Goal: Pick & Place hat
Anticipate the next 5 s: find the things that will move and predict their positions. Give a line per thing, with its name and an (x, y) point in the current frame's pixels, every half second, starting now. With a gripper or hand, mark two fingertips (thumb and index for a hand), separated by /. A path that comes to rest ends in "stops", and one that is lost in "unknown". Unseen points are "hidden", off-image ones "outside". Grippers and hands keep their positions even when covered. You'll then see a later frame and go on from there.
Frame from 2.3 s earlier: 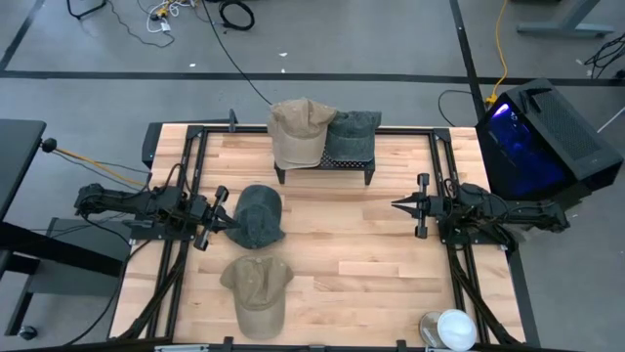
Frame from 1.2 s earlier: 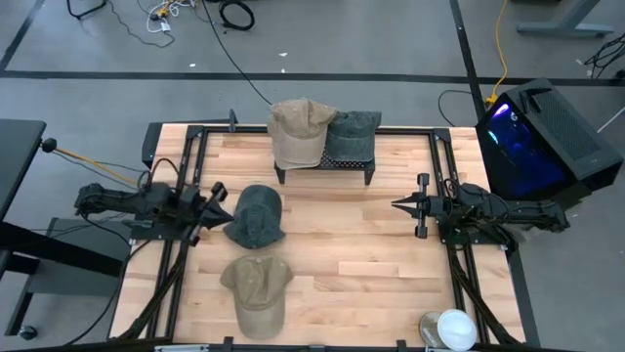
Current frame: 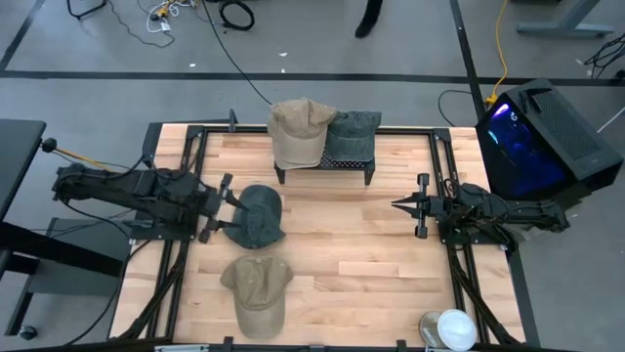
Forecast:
dark green cap: (255, 217) (255, 217) (255, 217) (255, 217) (255, 217) (255, 217) (255, 217) (256, 216) (263, 214) (277, 215) (296, 217)
robot's left gripper: (250, 212)/(245, 227) (259, 217)/(252, 232) (261, 223)/(251, 235) (259, 224)/(248, 234) (262, 224)/(249, 229) (262, 227)/(252, 231) (259, 228)/(254, 230) (257, 229)/(256, 229) (262, 220)/(262, 220) (277, 210)/(277, 210) (295, 203)/(294, 203)

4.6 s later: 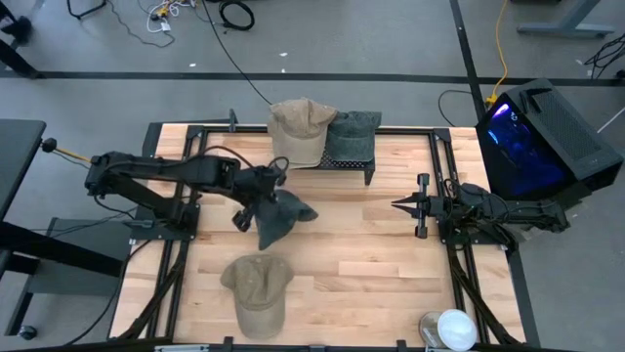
dark green cap: (280, 215) (300, 218) (321, 222) (334, 234) stops
robot's left gripper: (280, 207)/(280, 207) (298, 204)/(298, 204) (322, 210)/(322, 210) (337, 219)/(337, 220) (337, 224)/(336, 227) (332, 225)/(326, 234) (303, 226)/(292, 240) (282, 243)/(268, 253) (269, 256)/(254, 264) (270, 263)/(254, 270) (270, 262)/(256, 269)

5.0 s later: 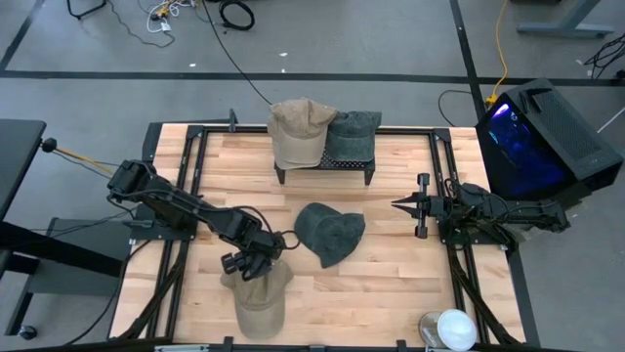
tan cap: (258, 294) (258, 291) (258, 288) (258, 288) (258, 288) (258, 288) (258, 288) (258, 288) (259, 286) (261, 281) (264, 265)
robot's left gripper: (270, 262)/(256, 269) (267, 258)/(257, 264) (265, 258)/(261, 260) (268, 255)/(260, 261) (266, 251)/(257, 260) (266, 249)/(259, 258) (264, 251)/(258, 260) (264, 253)/(259, 259) (262, 255)/(261, 257) (263, 252)/(262, 253) (261, 246)/(260, 247)

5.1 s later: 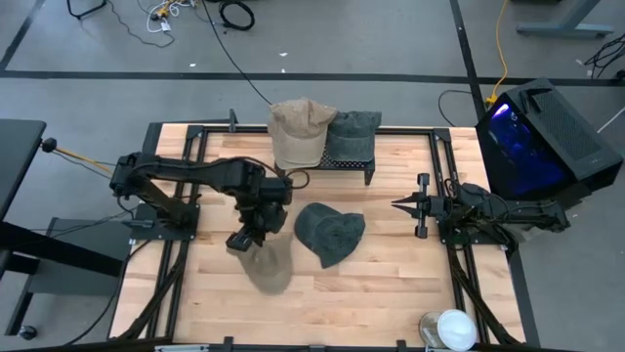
tan cap: (265, 258) (281, 227) (292, 178) (285, 162) (293, 143) (295, 132) (296, 122) (298, 117) (300, 111) stops
human hand: outside outside outside outside outside outside (237, 347)/(248, 330) (251, 338)/(262, 321) (255, 332)/(265, 313) (253, 330)/(263, 307) (248, 332)/(257, 306)
robot's left gripper: (263, 244)/(262, 245) (272, 217)/(271, 219) (279, 171)/(278, 173) (278, 140)/(277, 142) (283, 120)/(282, 122) (283, 102)/(282, 104) (290, 93)/(290, 96) (302, 93)/(301, 96) (306, 87)/(306, 90) (306, 83)/(306, 86) (305, 74)/(304, 89)

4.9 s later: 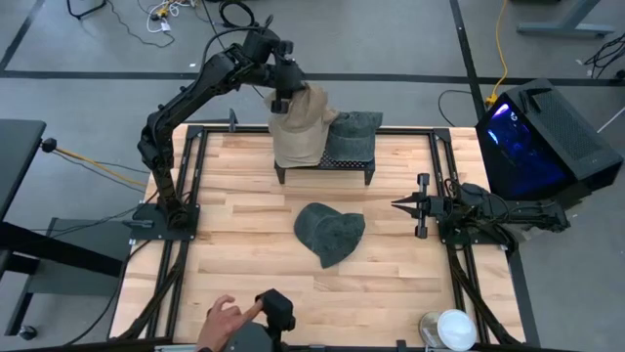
human hand: (251, 330)/(261, 302) (235, 342)/(241, 320) (225, 350)/(229, 331) outside outside outside outside outside outside outside outside
robot's left gripper: (305, 76)/(304, 88) (303, 70)/(304, 88) (282, 87)/(283, 97) (278, 98)/(278, 98) (288, 109)/(288, 109) (304, 137)/(304, 137) (301, 189)/(301, 189) (289, 216)/(289, 216) (265, 228)/(265, 228) (253, 229)/(253, 229) (246, 227)/(246, 227)

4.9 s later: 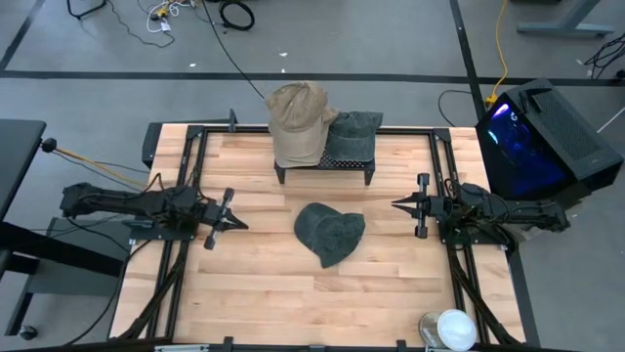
robot's right gripper: (391, 205)/(391, 203) (391, 205)/(391, 203) (391, 205)/(391, 203) (391, 205)/(391, 203) (391, 205)/(391, 203) (391, 205)/(391, 203) (391, 204)/(392, 202) (408, 191)/(407, 189) (425, 171)/(424, 169) (428, 158)/(428, 158) (382, 163)/(382, 163)

